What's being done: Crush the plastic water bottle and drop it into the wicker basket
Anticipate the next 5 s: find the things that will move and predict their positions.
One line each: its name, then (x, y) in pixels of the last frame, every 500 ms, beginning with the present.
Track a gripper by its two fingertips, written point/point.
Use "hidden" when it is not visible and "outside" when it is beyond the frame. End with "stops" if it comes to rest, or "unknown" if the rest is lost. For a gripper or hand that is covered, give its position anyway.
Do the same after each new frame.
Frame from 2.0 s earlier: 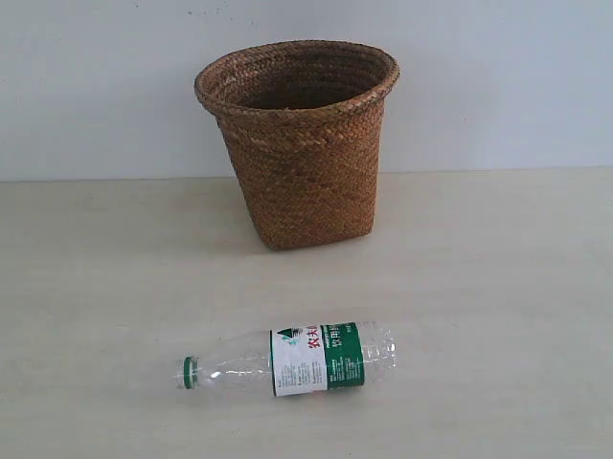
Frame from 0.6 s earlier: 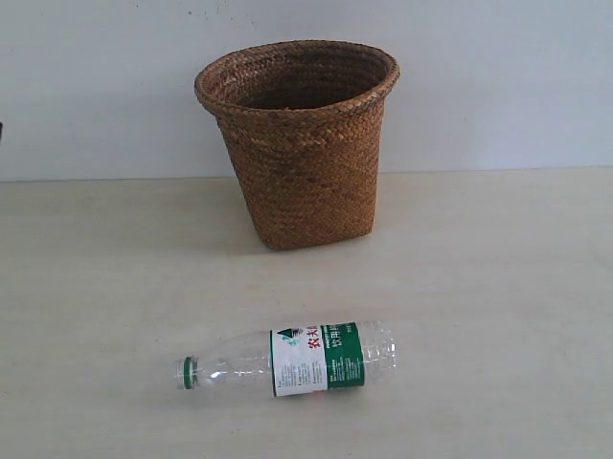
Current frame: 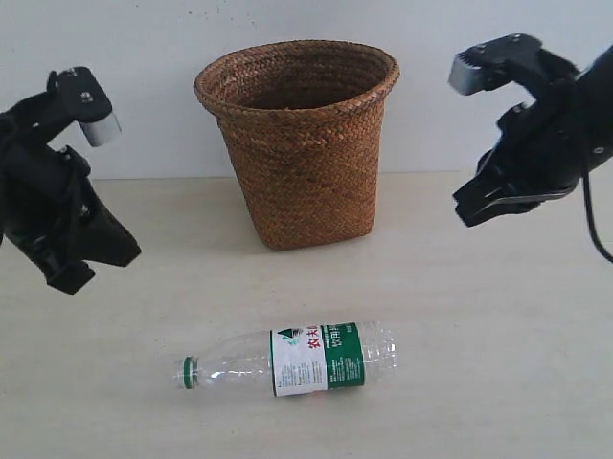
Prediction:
robot's left gripper: (132, 254)/(134, 257) (168, 316)/(166, 375) (189, 347)/(181, 403) (206, 356)/(201, 410) (194, 375)/(190, 404) (194, 380)/(189, 410) (194, 381)/(189, 410) (193, 379)/(190, 408) stops
robot's right gripper: (458, 220)/(458, 220) (387, 285)/(387, 285) (376, 298)/(376, 298) (375, 297)/(375, 297) (352, 291)/(352, 291) (324, 315)/(324, 315) (298, 344)/(298, 344) (302, 358)/(302, 358) (302, 361)/(302, 361) (281, 304)/(281, 304) (282, 335)/(282, 334)

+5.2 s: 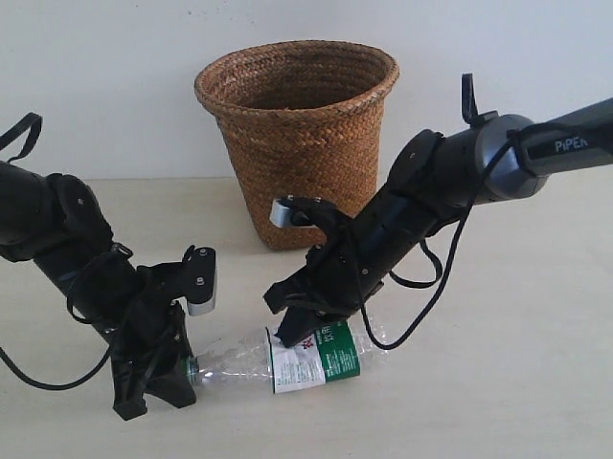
clear plastic water bottle with green label: (291, 358) (293, 363) (296, 367) (303, 368) (302, 364) (300, 367) (298, 369) (298, 368) (304, 363) stops
robot's left gripper: (193, 376)/(190, 405) (194, 376)/(191, 405) (196, 379)/(193, 407) (200, 373)/(198, 401) (200, 372)/(199, 400) (200, 371)/(198, 399) (200, 371)/(198, 398) stops
robot's right gripper: (283, 346)/(283, 346) (295, 366)/(295, 366) (298, 375)/(298, 375) (319, 344)/(319, 344) (276, 353)/(276, 353) (272, 380)/(272, 380) (274, 387)/(274, 387) (277, 388)/(277, 388) (307, 316)/(307, 316) (359, 354)/(359, 354) (355, 379)/(355, 379)

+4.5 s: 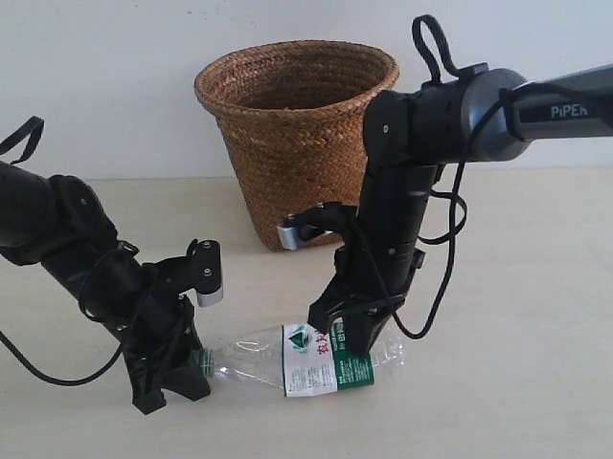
clear plastic water bottle with green label: (304, 360) (303, 363) (305, 357) (306, 333) (292, 227) (271, 81) (312, 107) hidden hidden hidden hidden
robot's left gripper: (203, 369)/(203, 396) (203, 371)/(203, 397) (203, 371)/(203, 397) (204, 326)/(202, 353) (230, 193)/(228, 223) (182, 27)/(228, 91) (164, 3)/(193, 40) (45, 132)/(49, 135) outside outside outside
robot's right gripper: (359, 354)/(359, 354) (355, 379)/(355, 379) (369, 275)/(369, 275) (540, 254)/(540, 254) (535, 229)/(535, 229) (533, 230)/(533, 230) (539, 228)/(539, 228) outside outside outside outside

